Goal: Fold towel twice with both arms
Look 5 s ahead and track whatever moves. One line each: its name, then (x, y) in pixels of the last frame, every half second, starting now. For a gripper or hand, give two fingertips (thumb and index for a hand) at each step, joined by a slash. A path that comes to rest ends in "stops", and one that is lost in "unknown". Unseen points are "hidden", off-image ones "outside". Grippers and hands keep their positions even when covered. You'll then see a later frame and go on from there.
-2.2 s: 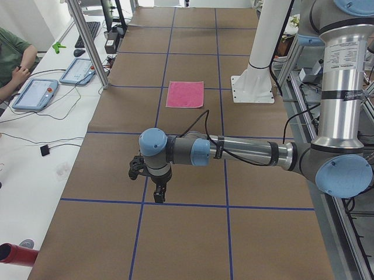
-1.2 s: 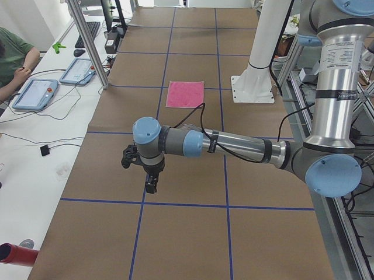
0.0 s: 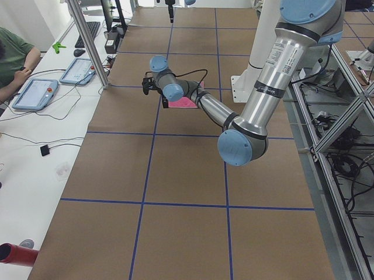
robot's left gripper: (168, 106)/(167, 93) (183, 103)/(180, 90) (192, 106)/(188, 94) (199, 107)/(195, 96) (200, 107)/(197, 98) (200, 107)/(198, 99) (201, 107)/(199, 100) (202, 106)/(200, 102) (201, 104)/(201, 104) (201, 102)/(201, 102) (201, 101)/(201, 101)
robot's right gripper: (174, 21)/(173, 16) (175, 37)/(176, 34) (178, 48)/(180, 46) (179, 50)/(182, 48) (180, 50)/(183, 48) (180, 50)/(183, 48) (180, 50)/(183, 48) (180, 49)/(183, 48) (181, 50)/(184, 48) (185, 54)/(187, 52) (190, 63)/(193, 60)

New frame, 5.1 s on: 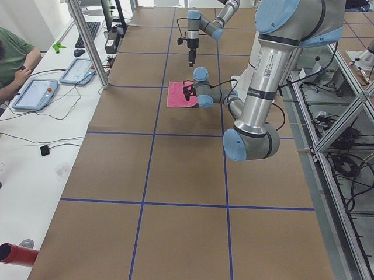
pink and grey towel: (185, 94) (185, 94) (185, 94) (185, 94) (185, 94) (185, 94) (185, 94) (183, 93) (181, 93) (179, 93) (177, 93)
robot's left gripper: (201, 101)/(201, 101) (201, 100)/(201, 100) (201, 99)/(201, 99) (201, 99)/(201, 99) (201, 99)/(201, 99) (201, 99)/(201, 99) (200, 98)/(200, 98) (198, 96)/(198, 96) (192, 94)/(192, 94) (187, 95)/(187, 95) (183, 96)/(183, 96)
robot's right gripper: (192, 65)/(194, 62) (198, 73)/(200, 70) (200, 79)/(202, 75) (200, 81)/(202, 77) (201, 82)/(202, 78) (201, 82)/(202, 80) (202, 81)/(202, 81) (199, 78)/(199, 78) (193, 77)/(193, 77) (186, 78)/(186, 78) (182, 77)/(182, 77)

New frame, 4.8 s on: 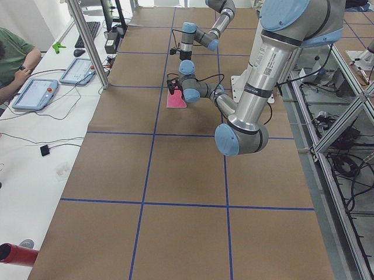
hand on the left: (20, 70)/(28, 69) (20, 70)/(28, 69) (20, 70)/(27, 68) (19, 67)/(26, 68) (19, 64)/(24, 66) stops
hand on the right: (22, 71)/(19, 75) (21, 70)/(19, 74) (21, 70)/(19, 74) (22, 69)/(22, 74) (25, 68)/(28, 74) stops
robot's left gripper: (184, 95)/(184, 95) (180, 98)/(180, 98) (179, 99)/(179, 99) (178, 101)/(178, 101) (178, 101)/(178, 101) (179, 101)/(179, 101) (180, 103)/(178, 98) (180, 105)/(176, 94) (180, 103)/(175, 92) stops
robot's right gripper: (183, 77)/(183, 77) (181, 79)/(181, 78) (179, 78)/(179, 78) (176, 76)/(176, 76) (175, 76)/(176, 76) (175, 76)/(175, 76) (174, 77)/(176, 75) (171, 74)/(176, 71) (167, 68)/(172, 65) (165, 64)/(170, 61) (164, 62)/(169, 59)

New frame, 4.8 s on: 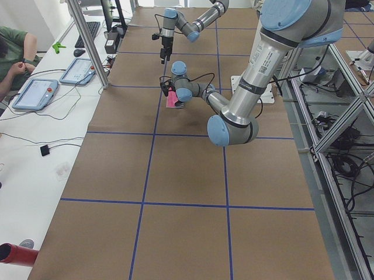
pink and grey towel: (175, 94) (175, 94) (175, 94) (175, 94) (175, 94) (175, 94) (175, 94) (175, 94) (175, 94) (175, 94) (182, 97)
robot's left gripper: (180, 101)/(175, 90) (180, 102)/(175, 91) (177, 99)/(172, 88) (171, 100)/(166, 88) (165, 97)/(160, 86) (157, 95)/(151, 84) (151, 99)/(145, 87) (151, 101)/(145, 88) (151, 101)/(145, 89) (151, 103)/(146, 91) (149, 104)/(144, 91)
robot's right gripper: (164, 62)/(169, 59) (164, 62)/(168, 59) (164, 61)/(168, 58) (163, 61)/(168, 58) (164, 61)/(169, 58) (169, 66)/(175, 63) (176, 75)/(182, 71) (180, 81)/(186, 76) (181, 81)/(185, 78) (181, 79)/(181, 79) (190, 79)/(190, 79)

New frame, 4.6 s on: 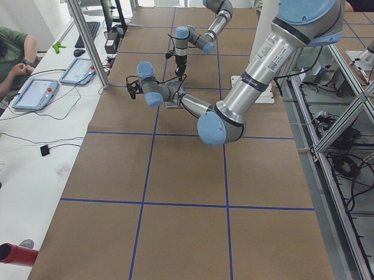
pink and grey towel: (175, 94) (183, 97) (192, 100) (200, 103) stops
robot's left gripper: (151, 104)/(146, 91) (149, 104)/(144, 91) (148, 106)/(142, 93) (148, 109)/(143, 96) (149, 109)/(144, 96) (162, 114)/(156, 100) (194, 108)/(186, 97) (219, 106)/(210, 95) (223, 105)/(215, 95) (223, 107)/(216, 97) (223, 107)/(218, 100)
robot's right gripper: (181, 79)/(181, 78) (192, 80)/(192, 80) (211, 90)/(211, 90) (212, 95)/(213, 93) (194, 84)/(198, 81) (176, 66)/(180, 63) (172, 60)/(175, 57) stops

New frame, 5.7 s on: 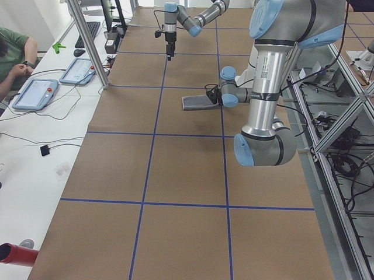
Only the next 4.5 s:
pink and grey towel: (202, 103) (200, 102) (196, 101) (190, 102) stops
hand on the right: (26, 69)/(29, 74) (26, 69)/(29, 74) (26, 69)/(28, 74) (26, 68)/(27, 72) (23, 63)/(25, 68) stops
robot's left gripper: (221, 103)/(220, 102) (220, 95)/(220, 95) (203, 90)/(203, 90) (186, 97)/(186, 97) (181, 102)/(181, 101) (178, 105)/(170, 96) (165, 109)/(157, 97) (147, 122)/(143, 110) (133, 144)/(135, 130) (134, 169)/(140, 152)
robot's right gripper: (170, 59)/(173, 55) (171, 59)/(174, 55) (171, 59)/(174, 55) (171, 59)/(174, 56) (171, 60)/(174, 56) (171, 60)/(174, 56) (169, 58)/(172, 54) (164, 46)/(166, 41) (165, 28)/(165, 22) (173, 9)/(173, 5)

